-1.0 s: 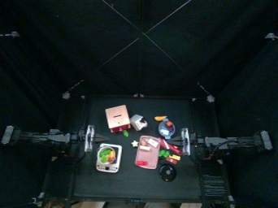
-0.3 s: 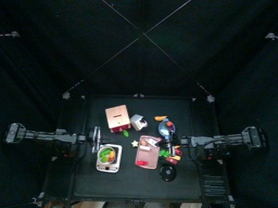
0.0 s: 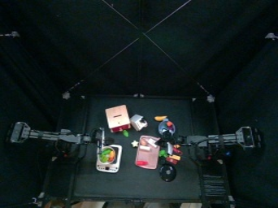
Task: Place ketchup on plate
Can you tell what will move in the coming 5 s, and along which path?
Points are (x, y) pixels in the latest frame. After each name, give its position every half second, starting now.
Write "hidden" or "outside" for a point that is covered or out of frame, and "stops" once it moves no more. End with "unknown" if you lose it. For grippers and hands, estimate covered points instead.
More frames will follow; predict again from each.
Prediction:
small white carton: (153, 142) (153, 142) (153, 142) (153, 142) (153, 142) (153, 142) (153, 143) (153, 143) (153, 145) (157, 158) (154, 172)
robot's right gripper: (158, 143) (155, 144) (154, 145) (154, 143) (155, 142) (154, 144) (155, 145) (155, 146) (157, 149) (159, 162) (156, 177)

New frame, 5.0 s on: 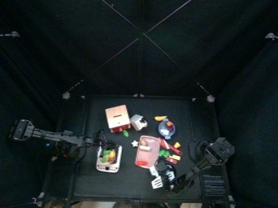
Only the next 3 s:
small white carton: (154, 172) (154, 174) (153, 176) stops
robot's right gripper: (156, 177) (154, 181) (153, 182) (152, 181) (155, 176) (156, 177) (166, 174)

